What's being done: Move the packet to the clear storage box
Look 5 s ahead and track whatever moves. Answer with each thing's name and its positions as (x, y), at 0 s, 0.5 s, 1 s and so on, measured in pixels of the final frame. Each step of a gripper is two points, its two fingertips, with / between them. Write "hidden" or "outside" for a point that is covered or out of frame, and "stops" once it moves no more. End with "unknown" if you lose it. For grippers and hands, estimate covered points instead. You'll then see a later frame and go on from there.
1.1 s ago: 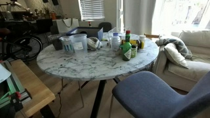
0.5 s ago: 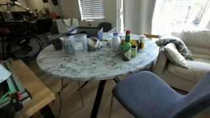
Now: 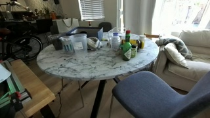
gripper: (58, 5)/(47, 2) (61, 7)/(48, 6) (75, 13)/(64, 12) (85, 20)/(75, 20) (88, 22)/(79, 22) (89, 26)/(80, 26) (91, 33)/(83, 34) (93, 34)/(85, 35) (91, 35)/(87, 36) (87, 34)/(87, 34) (87, 30)/(87, 30)

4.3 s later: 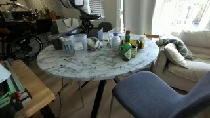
small silvery packet: hidden hidden (92, 20) (94, 18) (96, 17) (115, 19) (120, 23) (119, 29) (118, 33) (118, 36) (118, 36)
gripper: (88, 35)/(87, 35) (87, 33)/(87, 33) (89, 20)/(89, 20) (94, 12)/(94, 12) (96, 12)/(96, 12) (115, 13)/(115, 13) (120, 18)/(120, 18) (120, 26)/(120, 26) (119, 29)/(119, 30) (120, 28)/(117, 30) (122, 23)/(114, 26)

